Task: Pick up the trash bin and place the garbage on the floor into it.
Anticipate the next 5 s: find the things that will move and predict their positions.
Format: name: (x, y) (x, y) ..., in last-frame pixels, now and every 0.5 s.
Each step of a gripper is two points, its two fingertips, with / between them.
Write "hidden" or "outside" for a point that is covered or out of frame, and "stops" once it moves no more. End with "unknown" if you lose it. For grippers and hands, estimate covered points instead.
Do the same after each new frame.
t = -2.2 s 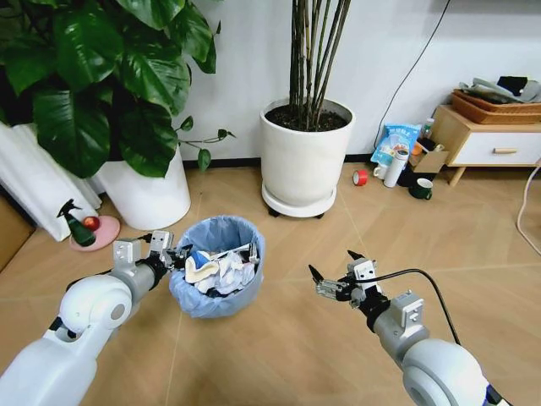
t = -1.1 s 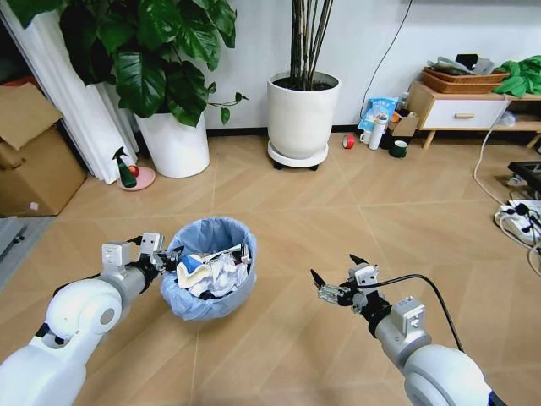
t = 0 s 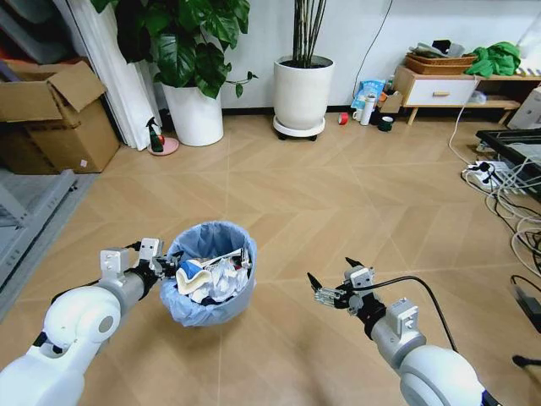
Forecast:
trash bin with blue liner: (209, 274) (206, 274) (205, 269) (205, 265) (207, 262) (211, 262) (204, 264) (208, 262) (208, 264) (198, 279) (184, 300)
robot's left gripper: (182, 254)/(182, 254) (179, 252)/(179, 252) (175, 248)/(175, 248) (174, 246)/(174, 246) (175, 246)/(175, 246) (179, 247)/(180, 247) (173, 248)/(173, 248) (178, 247)/(178, 247) (179, 248)/(179, 248) (175, 251)/(175, 251) (154, 293)/(154, 292)
robot's right gripper: (344, 260)/(311, 274) (349, 258)/(317, 271) (372, 251)/(338, 260) (368, 258)/(335, 267) (370, 272)/(338, 281) (372, 270)/(340, 279) (376, 266)/(343, 274) (379, 265)/(346, 271) stops

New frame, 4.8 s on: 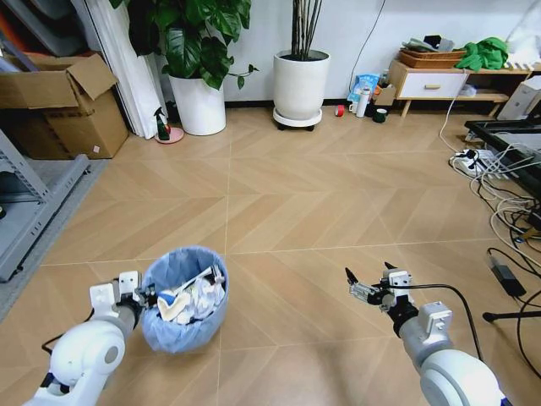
robot's left gripper: (156, 273)/(156, 273) (152, 290)/(152, 290) (150, 292)/(153, 291) (140, 291)/(160, 286) (118, 278)/(151, 267) (109, 254)/(151, 248) (139, 272)/(179, 271) (147, 274)/(186, 274) stops
robot's right gripper: (382, 263)/(348, 269) (386, 265)/(352, 270) (386, 264)/(352, 269) (386, 264)/(352, 269) (397, 253)/(361, 257) (424, 247)/(382, 251) (434, 254)/(390, 259) (429, 251)/(384, 257) stops

